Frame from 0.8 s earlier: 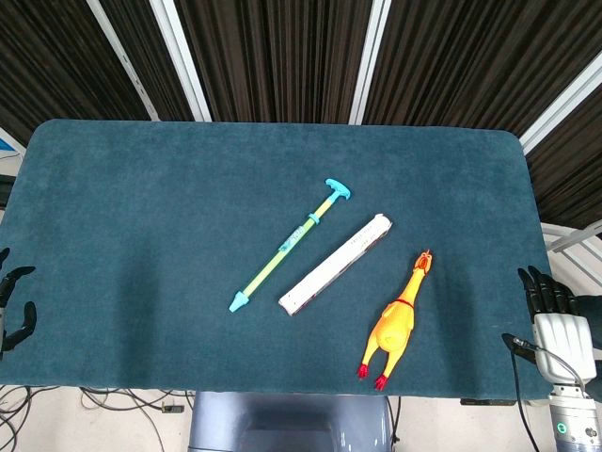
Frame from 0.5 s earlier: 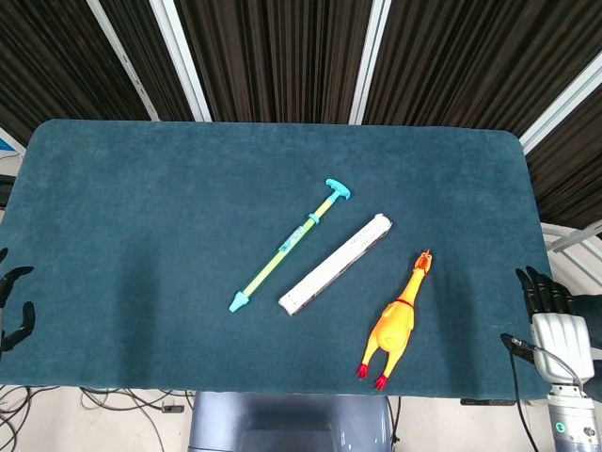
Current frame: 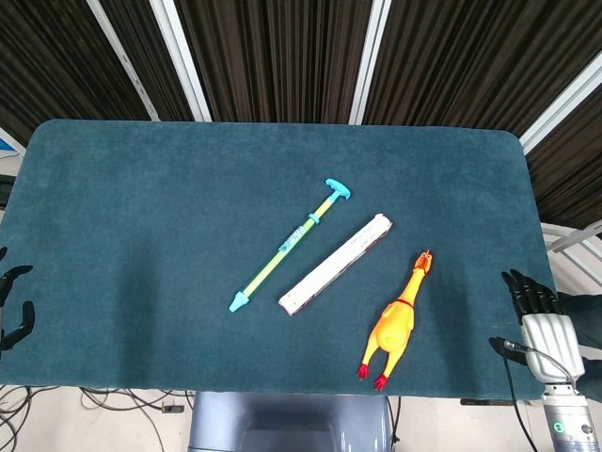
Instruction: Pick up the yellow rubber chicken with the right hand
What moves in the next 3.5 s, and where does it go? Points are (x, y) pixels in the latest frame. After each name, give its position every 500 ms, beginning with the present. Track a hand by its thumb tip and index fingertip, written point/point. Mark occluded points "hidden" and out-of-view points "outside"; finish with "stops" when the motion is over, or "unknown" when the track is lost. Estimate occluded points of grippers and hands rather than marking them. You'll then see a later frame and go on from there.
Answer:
yellow rubber chicken: (396, 322) (396, 322) (396, 322) (396, 322) (396, 322) (392, 316) (382, 282) (368, 252)
right robot hand: (490, 340)/(503, 273) (464, 344)/(460, 278) (406, 347)/(375, 294) (395, 359)/(363, 311) (392, 361)/(367, 321) (392, 348)/(370, 315) (381, 311)/(363, 275) (364, 280)/(352, 237)

